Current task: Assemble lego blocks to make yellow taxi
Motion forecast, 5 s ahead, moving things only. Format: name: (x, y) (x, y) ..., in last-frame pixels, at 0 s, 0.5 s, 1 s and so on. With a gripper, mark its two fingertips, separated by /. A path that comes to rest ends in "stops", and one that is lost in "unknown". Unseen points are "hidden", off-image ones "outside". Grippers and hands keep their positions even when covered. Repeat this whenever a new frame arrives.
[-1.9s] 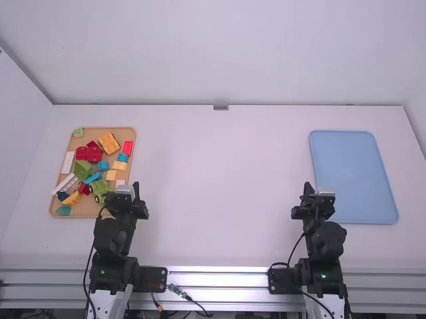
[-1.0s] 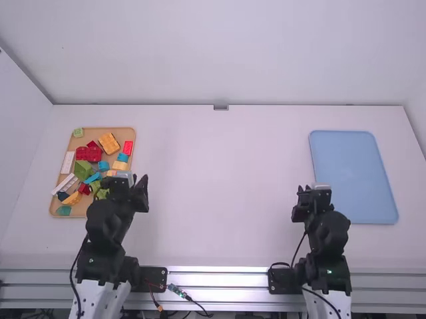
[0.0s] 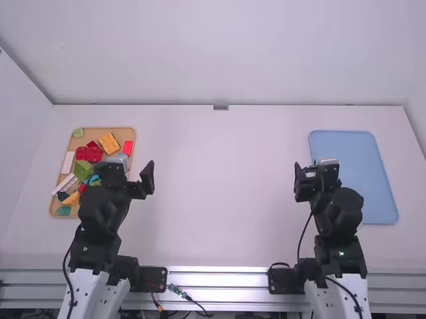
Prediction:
robot's left gripper: (125, 160)/(152, 162) (119, 157)/(150, 155) (117, 144)/(145, 137) (102, 136)/(125, 123) (98, 147)/(118, 133) (99, 146)/(118, 133) (97, 148)/(117, 136) (98, 144)/(118, 132) (100, 147)/(119, 136) (102, 151)/(120, 139) (104, 152)/(121, 141)
robot's right gripper: (296, 163)/(313, 161) (290, 135)/(318, 129) (275, 129)/(307, 120) (269, 133)/(299, 125) (268, 134)/(297, 126) (268, 136)/(297, 128) (268, 137)/(297, 129) (268, 138)/(296, 130) (260, 141)/(288, 131) stops

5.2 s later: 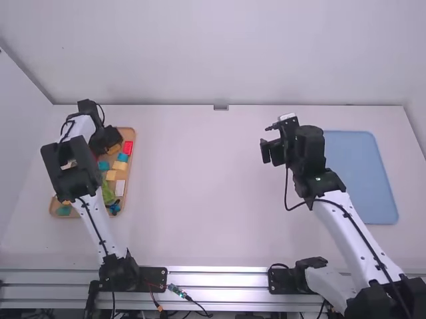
yellow lego car base: (110, 144) (107, 141) (113, 134) (160, 148) (213, 188) (215, 198) stops
robot's left gripper: (105, 151)/(120, 142) (107, 151)/(118, 145) (102, 137)/(111, 133) (162, 135)/(174, 138) (206, 187)/(208, 200) (212, 191)/(211, 204) (213, 187)/(212, 212) (201, 160)/(204, 187) (132, 136)/(157, 145) (108, 162)/(133, 157) (99, 173)/(122, 169)
robot's right gripper: (262, 140)/(291, 130) (262, 140)/(291, 131) (262, 141)/(291, 131) (267, 139)/(297, 131) (291, 139)/(322, 138) (290, 139)/(320, 139) (285, 140)/(316, 138) (280, 142)/(311, 138) (256, 156)/(280, 145) (244, 155)/(266, 141) (246, 155)/(268, 140)

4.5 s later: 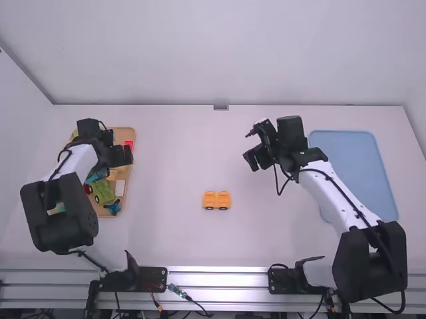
small yellow lego brick: (111, 175) hidden hidden hidden hidden hidden hidden hidden hidden (234, 175) hidden
robot's left gripper: (107, 163)/(131, 158) (99, 173)/(122, 169) (99, 173)/(120, 172) (101, 174)/(120, 173) (105, 178)/(120, 178) (108, 178)/(116, 177) (109, 178)/(115, 177) (130, 158)/(137, 159) (200, 163)/(203, 168) (237, 180)/(238, 187) (246, 198)/(247, 205)
robot's right gripper: (245, 155)/(267, 141) (246, 155)/(268, 140) (246, 155)/(268, 140) (246, 155)/(268, 140) (246, 155)/(268, 140) (246, 155)/(268, 140) (246, 155)/(268, 141) (247, 152)/(269, 138) (272, 147)/(299, 143) (300, 155)/(329, 156) (306, 169)/(336, 171)

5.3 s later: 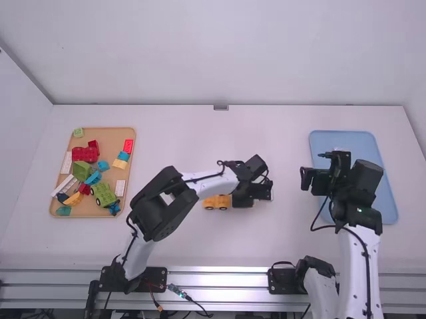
small yellow lego brick: (249, 199) (246, 198) (246, 198) (246, 198) (246, 198) (246, 198) (246, 198) (245, 196) (239, 194) (230, 193) (224, 192)
robot's left gripper: (247, 197)/(248, 203) (242, 186)/(242, 211) (223, 159)/(225, 186) (213, 179)/(214, 206) (210, 185)/(213, 212) (212, 187)/(215, 211) (212, 187)/(215, 211) (212, 189)/(214, 211) (213, 192)/(213, 211) (217, 190)/(217, 207) (217, 190)/(217, 205)
robot's right gripper: (302, 169)/(331, 168) (292, 168)/(320, 163) (263, 188)/(279, 167) (249, 210)/(251, 183) (246, 212)/(245, 188) (243, 207)/(241, 193) (243, 204)/(242, 196) (243, 202)/(242, 196) (235, 200)/(234, 193) (228, 198)/(227, 191) (223, 196)/(223, 189)

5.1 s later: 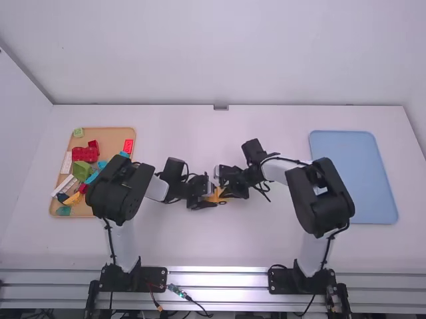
robot's right gripper: (221, 195)/(220, 189) (217, 194)/(217, 187) (218, 195)/(218, 188) (219, 195)/(219, 188) (219, 195)/(219, 188) (219, 197)/(220, 186) (222, 199)/(224, 175) (227, 183)/(227, 183) (222, 188)/(222, 188) (219, 192)/(219, 192) (219, 191)/(219, 191)

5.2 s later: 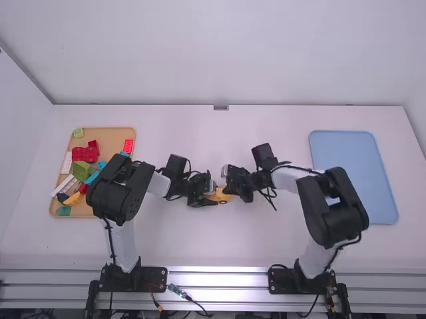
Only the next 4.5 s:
robot's left gripper: (217, 188)/(217, 202) (216, 187)/(217, 202) (213, 184)/(215, 206) (203, 174)/(203, 195) (163, 143)/(179, 161) (112, 153)/(137, 156) (106, 158)/(131, 158) (99, 165)/(124, 155) (106, 169)/(126, 154) (105, 173)/(119, 154)
robot's right gripper: (223, 192)/(223, 192) (249, 197)/(260, 175) (253, 190)/(267, 170) (252, 190)/(267, 169) (252, 190)/(267, 169) (247, 192)/(259, 169) (247, 191)/(258, 168) stops

